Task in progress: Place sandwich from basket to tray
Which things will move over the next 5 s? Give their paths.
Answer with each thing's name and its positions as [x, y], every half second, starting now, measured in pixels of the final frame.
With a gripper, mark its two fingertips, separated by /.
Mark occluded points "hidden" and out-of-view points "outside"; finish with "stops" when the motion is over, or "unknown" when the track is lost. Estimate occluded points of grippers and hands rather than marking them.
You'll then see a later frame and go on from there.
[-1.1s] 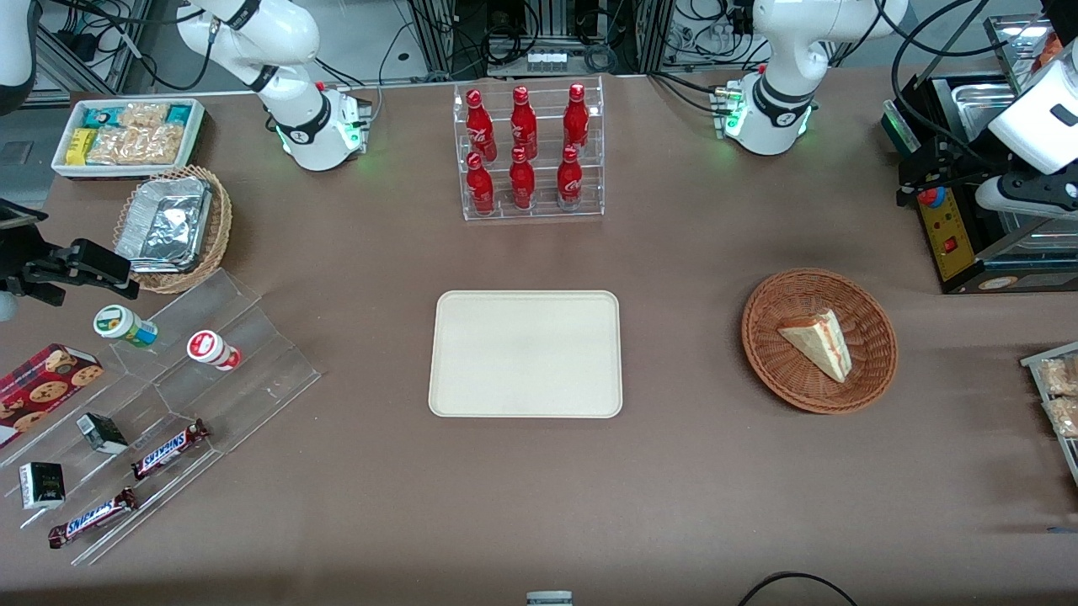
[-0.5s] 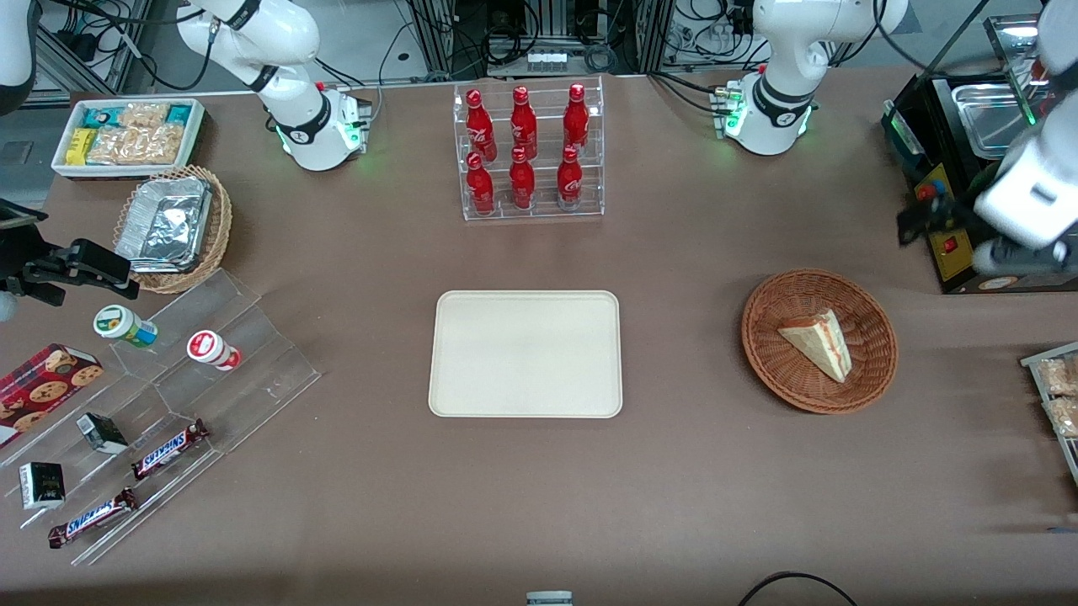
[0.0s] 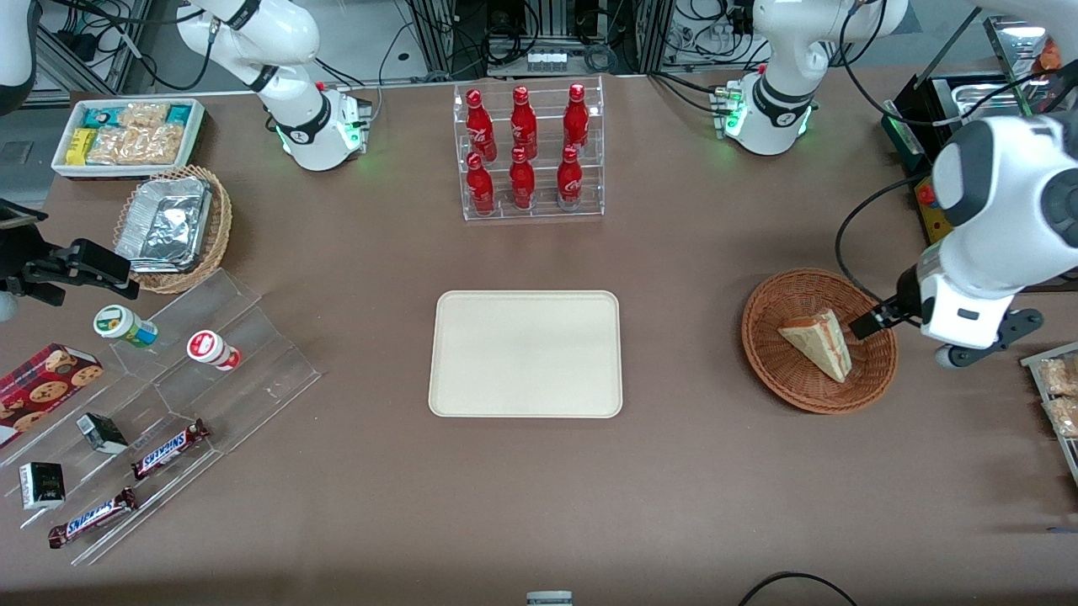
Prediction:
triangular sandwich: [819, 343] [819, 343] [819, 343] [819, 343] [825, 339] [825, 316] [790, 277] [706, 297] [616, 323] [569, 346] [573, 360]
gripper: [857, 332]/[905, 305] [828, 347]/[861, 313] [816, 352]/[844, 320] [812, 346]/[839, 314] [817, 339]/[832, 321] [843, 299]/[849, 292] [796, 250]/[807, 245] [670, 254]/[681, 253] [598, 298]/[609, 298] [570, 316]/[580, 317] [570, 332]/[580, 332]

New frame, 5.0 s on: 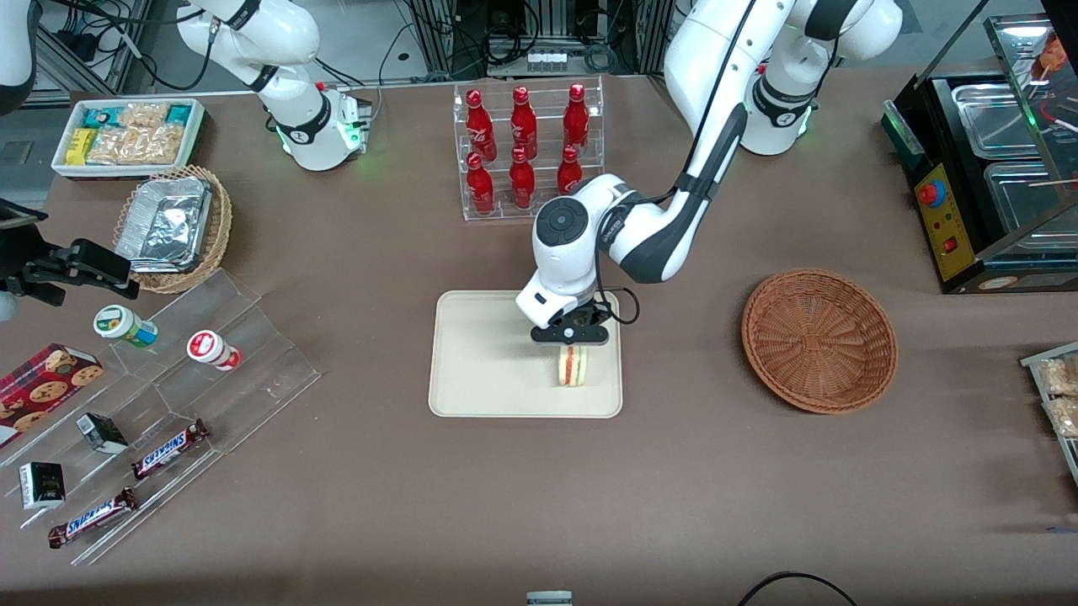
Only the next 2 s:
gripper: [570, 332]/[580, 332] [565, 337]/[587, 336] [545, 329]/[593, 327] [562, 266]/[619, 262] [665, 218]/[733, 216]

